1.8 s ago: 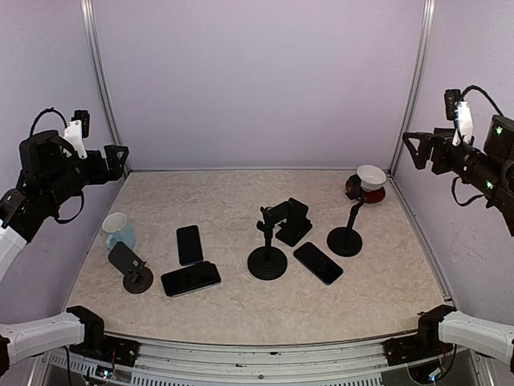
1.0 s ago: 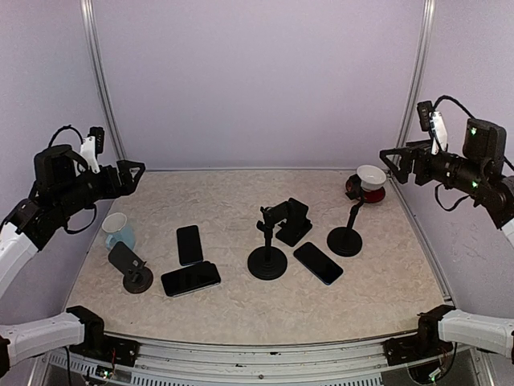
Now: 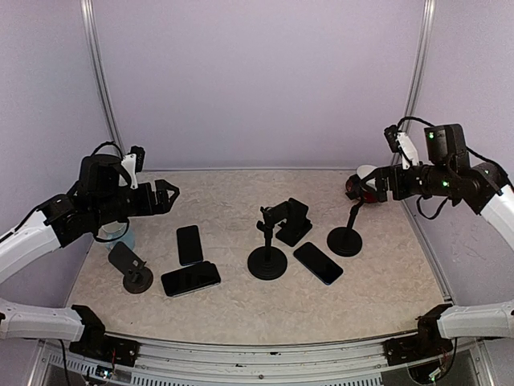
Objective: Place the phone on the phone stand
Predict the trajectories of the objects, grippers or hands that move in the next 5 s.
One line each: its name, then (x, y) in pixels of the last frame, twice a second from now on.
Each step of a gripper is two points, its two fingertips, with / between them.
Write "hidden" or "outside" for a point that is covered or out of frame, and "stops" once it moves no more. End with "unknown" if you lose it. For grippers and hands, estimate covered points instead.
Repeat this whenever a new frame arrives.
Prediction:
robot's left gripper: (149, 195)/(178, 191) (149, 203)/(180, 198) (156, 212)/(187, 209) (171, 227)/(201, 231) (178, 240)/(207, 247) (183, 240)/(212, 248) (181, 236)/(210, 242) stops
robot's right gripper: (362, 183)/(389, 176) (353, 189)/(380, 179) (349, 192)/(376, 179) (348, 195)/(376, 182) (344, 203)/(371, 189) (319, 232)/(346, 213) (312, 254)/(339, 235) (309, 274)/(334, 255) (312, 278)/(336, 260) stops

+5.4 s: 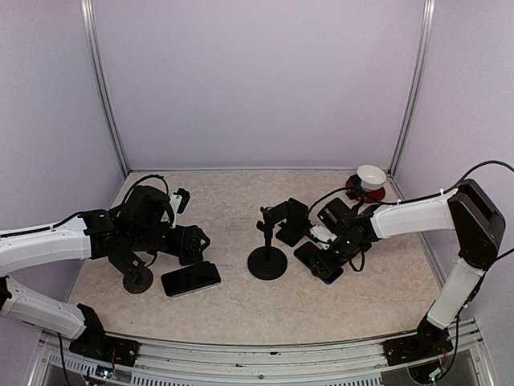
black phone with blue edge: (319, 263) (321, 258) (324, 239) (326, 229) (317, 226) (308, 223) (295, 226) (282, 229) (281, 225) (280, 225) (277, 235)
robot's left gripper: (179, 236)/(209, 242) (177, 229)/(206, 234) (181, 217)/(207, 221) (196, 221)/(221, 229) (211, 218)/(237, 228) (230, 211)/(257, 219) (240, 211)/(265, 218) (252, 211)/(267, 217) (263, 220)/(268, 222) (266, 220)/(267, 220) (263, 228)/(264, 229)
robot's right gripper: (314, 273)/(331, 261) (317, 271)/(333, 259) (319, 250)/(337, 238) (324, 236)/(344, 224) (322, 228)/(341, 215) (305, 242)/(325, 222) (289, 249)/(309, 224) (278, 252)/(299, 226) (278, 248)/(301, 222) (279, 246)/(303, 220) (261, 256)/(293, 219)

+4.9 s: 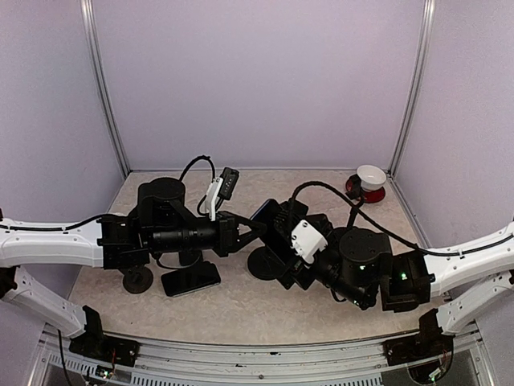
black phone with blue edge: (277, 234) (276, 246) (274, 276) (274, 287) (280, 275) (287, 258) (292, 245) (291, 240) (287, 245) (285, 252) (284, 260)
robot's left gripper: (263, 228)/(265, 228) (258, 235)/(260, 236) (257, 268)/(258, 269) (257, 275)/(258, 277) (258, 274)/(258, 283) (255, 240)/(256, 276) (270, 247)/(274, 277) (270, 250)/(274, 275) (276, 265)/(276, 266) (273, 273)/(273, 274) (273, 280)/(273, 282)
robot's right gripper: (263, 255)/(294, 219) (274, 247)/(300, 204) (284, 254)/(293, 220) (268, 279)/(267, 261) (269, 275)/(268, 272) (290, 241)/(290, 238) (304, 224)/(304, 221) (310, 214)/(309, 212) (299, 221)/(299, 219) (297, 226)/(294, 208) (280, 231)/(279, 216)

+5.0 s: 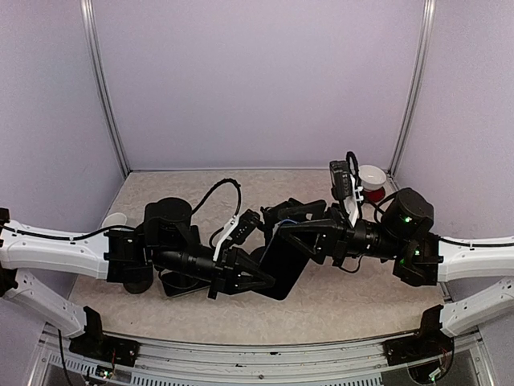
black phone with blue edge: (284, 260) (284, 258) (284, 257) (284, 257) (284, 257) (289, 257) (312, 248) (319, 251) stops
robot's left gripper: (273, 280)/(273, 282) (273, 279)/(273, 281) (274, 277)/(274, 279) (274, 278)/(274, 280) (274, 278)/(274, 280) (273, 265)/(275, 285) (252, 230)/(262, 258) (243, 221)/(265, 236) (252, 219)/(274, 231) (264, 218)/(278, 225) (265, 219)/(275, 223)
robot's right gripper: (280, 231)/(279, 216) (272, 241)/(271, 230) (274, 241)/(272, 227) (279, 235)/(277, 221) (274, 237)/(273, 229) (278, 232)/(277, 229) (303, 223)/(304, 221) (307, 228)/(309, 226) (310, 228)/(312, 226) stops

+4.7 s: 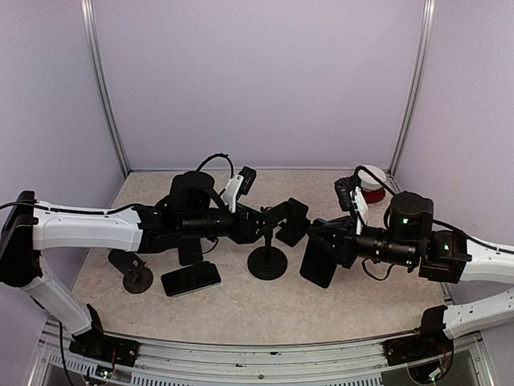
black phone with blue edge: (321, 253) (322, 254) (320, 258) (308, 272) (293, 274) (283, 274) (275, 275) (272, 279) (274, 284) (275, 281) (278, 279)
black clamp phone stand with round base: (269, 244) (269, 244) (268, 245) (266, 260) (269, 275) (273, 286) (277, 295) (279, 299) (277, 298) (275, 293) (275, 290)
robot's left gripper: (265, 218)/(276, 223) (269, 219)/(274, 221) (267, 222)/(272, 224) (260, 237)/(263, 241) (260, 250)/(261, 256) (265, 268)/(264, 275) (265, 274)/(263, 281) (265, 278)/(263, 286) (265, 278)/(263, 285) (266, 274)/(265, 282) (268, 270)/(267, 278)
robot's right gripper: (310, 230)/(312, 228) (310, 232)/(312, 230) (308, 235)/(310, 234) (290, 255)/(291, 252) (273, 260)/(272, 257) (260, 258)/(259, 254) (255, 262)/(253, 258) (254, 266)/(251, 263) (256, 272)/(253, 269) (258, 267)/(257, 263) (263, 264)/(261, 261)

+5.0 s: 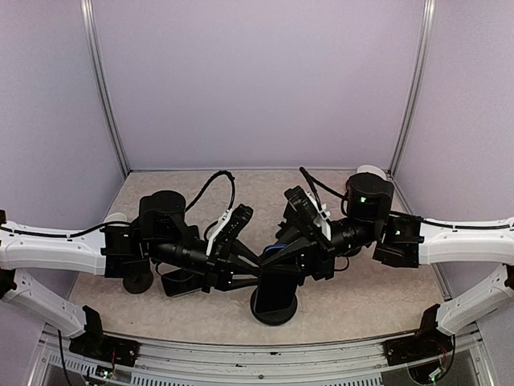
black phone with blue edge: (278, 279) (284, 276) (287, 270) (287, 269) (286, 271) (285, 275) (287, 276) (289, 271) (291, 266) stops
black clamp phone stand with round base: (275, 289) (276, 289) (273, 288) (275, 288) (275, 290) (279, 293) (285, 295) (286, 291) (287, 288) stops
robot's left gripper: (268, 270)/(267, 278) (265, 269)/(264, 277) (264, 269)/(263, 276) (264, 268)/(264, 274) (265, 270)/(265, 277) (265, 259)/(266, 275) (259, 238)/(258, 270) (255, 239)/(256, 272) (256, 239)/(257, 272) (262, 247)/(266, 276) (269, 257)/(273, 282)
robot's right gripper: (263, 264)/(261, 261) (270, 262)/(269, 259) (273, 257)/(271, 253) (272, 254)/(271, 251) (269, 257)/(268, 254) (267, 265)/(266, 263) (265, 259)/(265, 257) (261, 251)/(261, 248) (265, 243)/(268, 224) (268, 235)/(282, 212) (268, 226)/(288, 204)

